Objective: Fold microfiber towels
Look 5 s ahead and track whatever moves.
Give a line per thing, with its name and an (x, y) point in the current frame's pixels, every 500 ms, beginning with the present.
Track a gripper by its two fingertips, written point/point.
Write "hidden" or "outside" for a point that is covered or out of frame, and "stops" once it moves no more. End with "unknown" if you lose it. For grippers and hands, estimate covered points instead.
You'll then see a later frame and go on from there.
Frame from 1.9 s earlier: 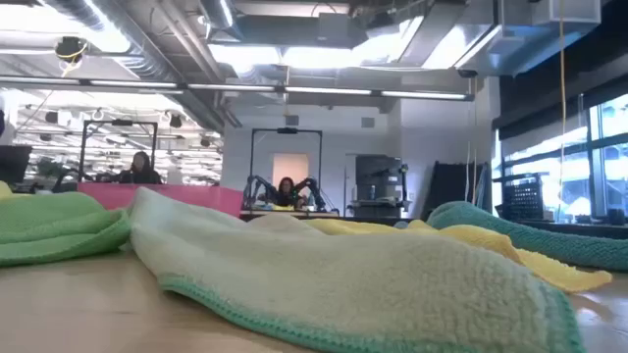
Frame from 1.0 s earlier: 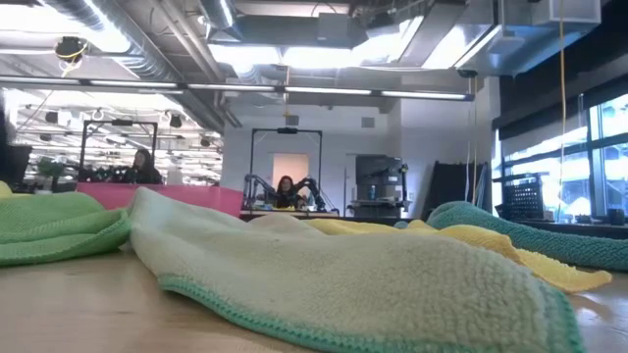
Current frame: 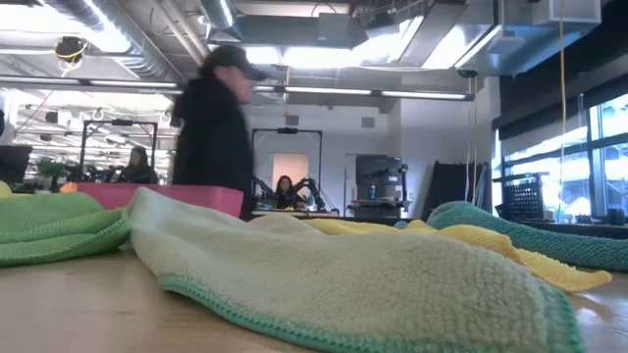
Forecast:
robot's right gripper: outside outside outside (433, 24)/(435, 33) (429, 86)/(432, 92) (443, 174)/(449, 181) (432, 204)/(443, 212) (433, 204)/(443, 218) (422, 182)/(430, 199) (428, 204)/(434, 216) (439, 189)/(448, 208)

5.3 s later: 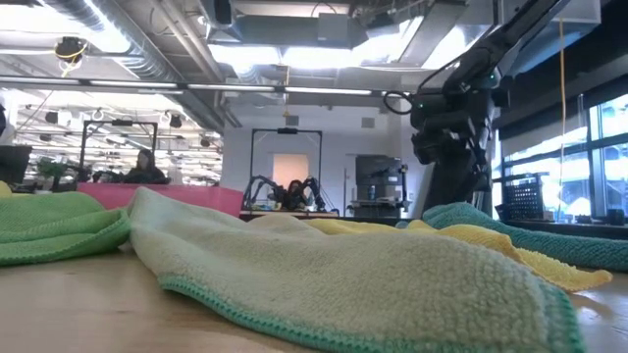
teal microfiber towel: (525, 236) (525, 236) (523, 236) (513, 228) (495, 206) (484, 174) (467, 139) (461, 124) (442, 110) (436, 106) (443, 104)
robot's left gripper: outside outside outside outside (384, 14)/(385, 5) (385, 37)/(385, 11) (388, 17)/outside outside outside outside (382, 11)/(381, 10)
robot's right gripper: (446, 201)/(451, 209) (438, 200)/(444, 211) (447, 214)/(456, 229) (447, 186)/(447, 188) (447, 122)/(447, 123) (429, 52)/(429, 54) outside outside outside outside outside

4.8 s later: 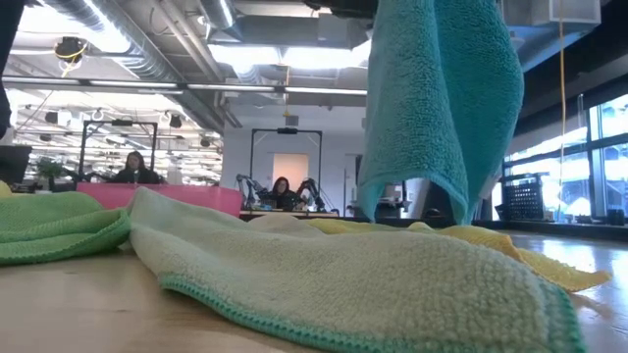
teal microfiber towel: (442, 103) (446, 105) (392, 116) (351, 135) (309, 116) (254, 119) (237, 132) (234, 127) (269, 113) (289, 120) (247, 107)
robot's left gripper: (386, 13)/(379, 8) (368, 6)/(368, 6) outside outside outside outside outside outside outside outside outside
robot's right gripper: outside outside outside outside outside outside/(279, 16) outside outside outside outside outside

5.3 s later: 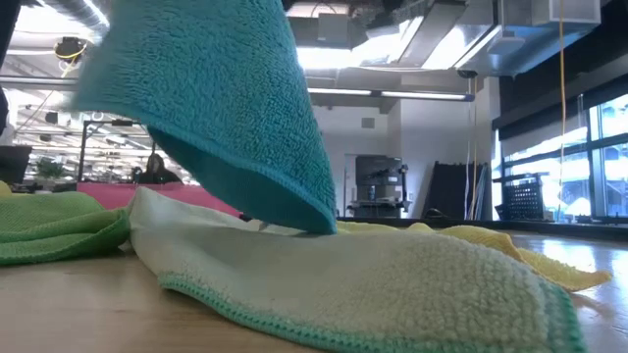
teal microfiber towel: (222, 100) (260, 109) (258, 109) (230, 102) (234, 112) (324, 123) (385, 169) (430, 206) stops
robot's left gripper: outside outside outside outside outside (289, 6)/(289, 6) (316, 115)/(316, 115) (308, 185)/(308, 185) stops
robot's right gripper: outside outside outside outside/(255, 16) (277, 64)/(277, 65) (361, 73)/(361, 73) (426, 146)/(426, 146) (492, 193)/(486, 199) (470, 148)/(460, 153) (462, 196)/(463, 208) (481, 217)/(486, 235)

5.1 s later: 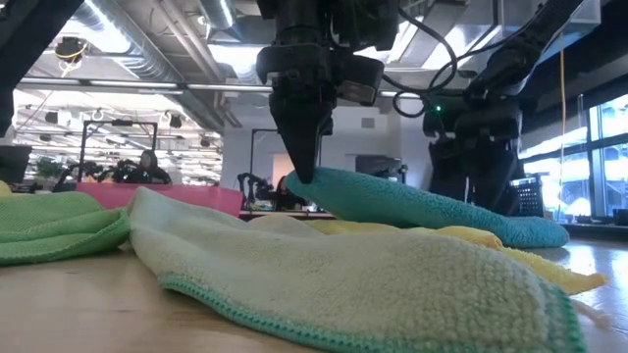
teal microfiber towel: (429, 211) (440, 213) (444, 204) (457, 201) (469, 205) (468, 203) (473, 205) (475, 208) (469, 212) (461, 215) (464, 215)
robot's left gripper: (305, 182)/(305, 182) (302, 182)/(302, 182) (294, 182)/(294, 182) (289, 179)/(289, 179) (293, 178)/(293, 178) (322, 168)/(322, 168) (335, 168)/(335, 168) (351, 161)/(351, 161) stops
robot's right gripper: (482, 214)/(487, 233) (510, 198)/(511, 206) (548, 180)/(548, 181) (590, 166)/(590, 168) outside (600, 186)/(600, 186) (606, 184)/(606, 185) (610, 180)/(610, 181) outside (579, 205)/(585, 213) (616, 244)/outside

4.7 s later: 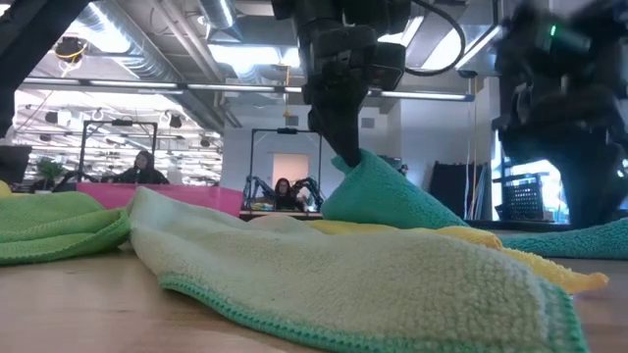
teal microfiber towel: (461, 215) (465, 216) (465, 216) (465, 216) (467, 214) (470, 210) (475, 206) (478, 203) (474, 206) (468, 210) (465, 212)
robot's right gripper: (589, 237)/(601, 247) (607, 243)/outside (571, 236)/(594, 250) (573, 240)/(584, 247) (578, 246)/(579, 246) (577, 219)/(577, 219) outside outside (614, 207)/(619, 221) (588, 220)/(592, 228) outside

